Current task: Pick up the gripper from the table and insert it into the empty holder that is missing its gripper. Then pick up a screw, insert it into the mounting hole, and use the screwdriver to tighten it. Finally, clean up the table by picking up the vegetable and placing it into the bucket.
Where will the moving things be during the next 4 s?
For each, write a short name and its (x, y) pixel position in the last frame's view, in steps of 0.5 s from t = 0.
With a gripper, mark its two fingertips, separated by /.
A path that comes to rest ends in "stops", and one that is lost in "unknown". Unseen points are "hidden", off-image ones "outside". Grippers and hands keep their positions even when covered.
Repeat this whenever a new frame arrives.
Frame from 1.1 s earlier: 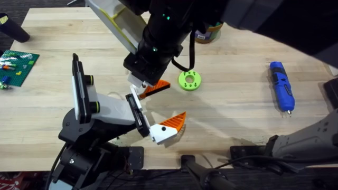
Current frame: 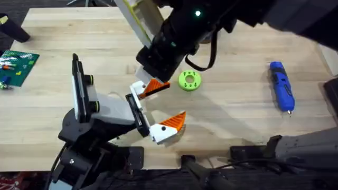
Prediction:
right gripper: (148, 80)/(151, 82) (146, 82)/(149, 84) (145, 85)/(147, 87) (146, 87)/(148, 89) stops

